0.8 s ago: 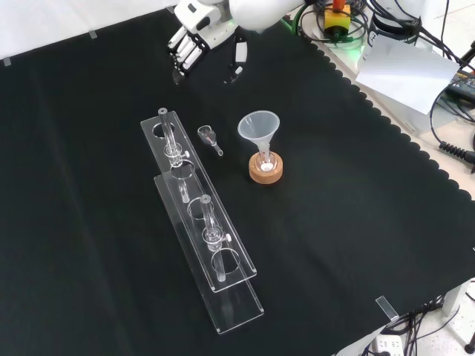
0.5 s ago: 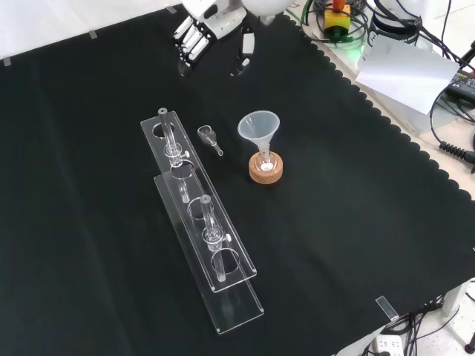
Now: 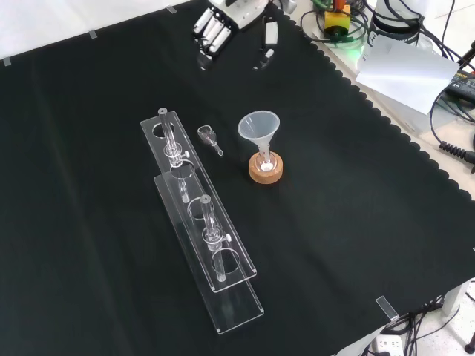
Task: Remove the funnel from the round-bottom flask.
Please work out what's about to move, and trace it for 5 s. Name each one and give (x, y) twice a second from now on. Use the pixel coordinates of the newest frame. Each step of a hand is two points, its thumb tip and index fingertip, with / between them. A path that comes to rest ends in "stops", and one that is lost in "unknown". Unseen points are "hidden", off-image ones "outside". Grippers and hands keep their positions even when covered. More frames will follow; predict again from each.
five-fingered robot hand: (255, 69)/(203, 69) (273, 74)/(214, 78) (287, 79)/(223, 86) (290, 89)/(224, 99) (290, 102)/(225, 116) (288, 113)/(224, 129) (285, 120)/(223, 137) (283, 123)/(221, 140) (284, 126)/(226, 145) (287, 129)/(232, 151) (290, 133)/(239, 157)

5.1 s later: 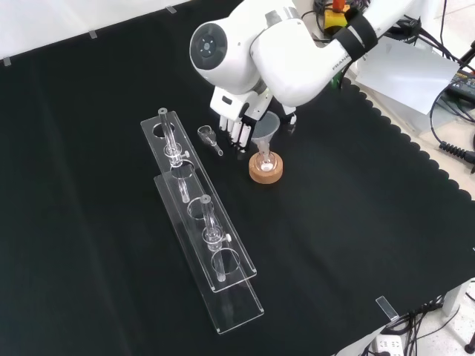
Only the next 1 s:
translucent plastic funnel: (262, 131) (265, 116) (266, 103)
five-fingered robot hand: (290, 133)/(240, 158) (291, 127)/(248, 138) (289, 118)/(250, 123)

